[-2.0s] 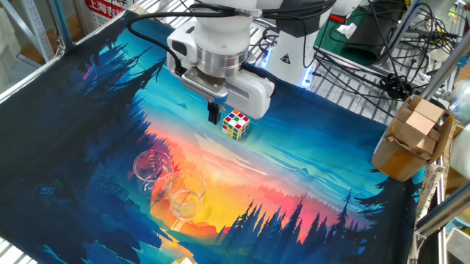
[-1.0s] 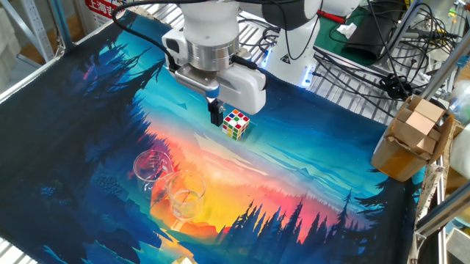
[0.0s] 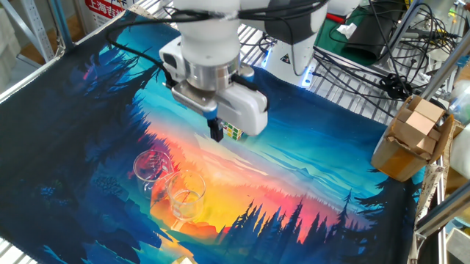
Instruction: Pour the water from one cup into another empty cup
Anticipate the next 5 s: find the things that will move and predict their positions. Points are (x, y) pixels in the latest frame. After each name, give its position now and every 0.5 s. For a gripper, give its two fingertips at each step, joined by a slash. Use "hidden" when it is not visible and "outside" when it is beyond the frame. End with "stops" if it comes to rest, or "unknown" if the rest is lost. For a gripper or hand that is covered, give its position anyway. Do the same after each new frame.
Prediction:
gripper: (217, 140)/(217, 140) (221, 150)/(221, 150) (221, 151)/(221, 151) (221, 152)/(221, 152) (222, 152)/(222, 152) (221, 152)/(221, 152) (220, 167)/(220, 167) (218, 180)/(218, 180) (207, 187)/(207, 187) (203, 194)/(203, 194) (201, 196)/(201, 196)

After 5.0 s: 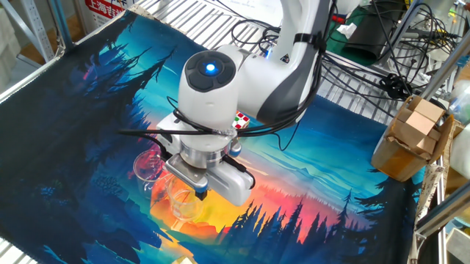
gripper: (201, 196)/(201, 196) (198, 197)/(198, 197) (198, 198)/(198, 198) (198, 198)/(198, 198) (198, 198)/(198, 198) (198, 198)/(198, 198) (185, 188)/(215, 209) (190, 188)/(219, 209) (190, 190)/(219, 210) stops

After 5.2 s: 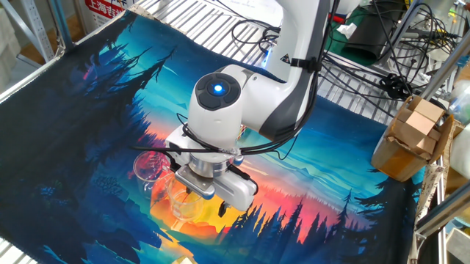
large clear glass beaker: (187, 196) (187, 196) (189, 197) (191, 198) (194, 197) (197, 193) (199, 188) (199, 184) (197, 182) stops
gripper: (191, 193)/(220, 213) (191, 193)/(220, 213) (191, 193)/(220, 213) (193, 195)/(217, 211) (206, 201)/(207, 202) (210, 195)/(211, 196) (212, 190)/(212, 191) (212, 186)/(213, 187) (205, 182)/(206, 183) stops

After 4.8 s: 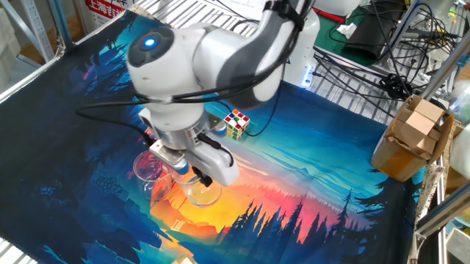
large clear glass beaker: (196, 181) (196, 182) (196, 182) (192, 180) (188, 178) (188, 177) (188, 175) (189, 173) stops
gripper: (206, 182)/(206, 183) (204, 181)/(204, 182) (204, 181)/(205, 182) (200, 179)/(201, 180) (194, 176)/(194, 176) (192, 174)/(193, 174) (191, 172)/(191, 172) (190, 170)/(191, 171) (189, 169)/(190, 170) stops

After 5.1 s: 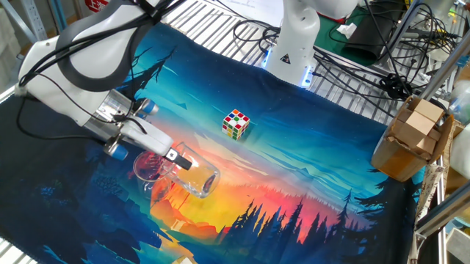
gripper: (189, 166)/(189, 167) (190, 166)/(190, 166) (189, 164)/(189, 164) (188, 163)/(188, 163) (187, 162)/(188, 162) (187, 162)/(188, 163) (187, 163)/(188, 163) (187, 163)/(187, 164) (186, 163)/(186, 163) (184, 161)/(184, 161) (180, 160)/(180, 160)

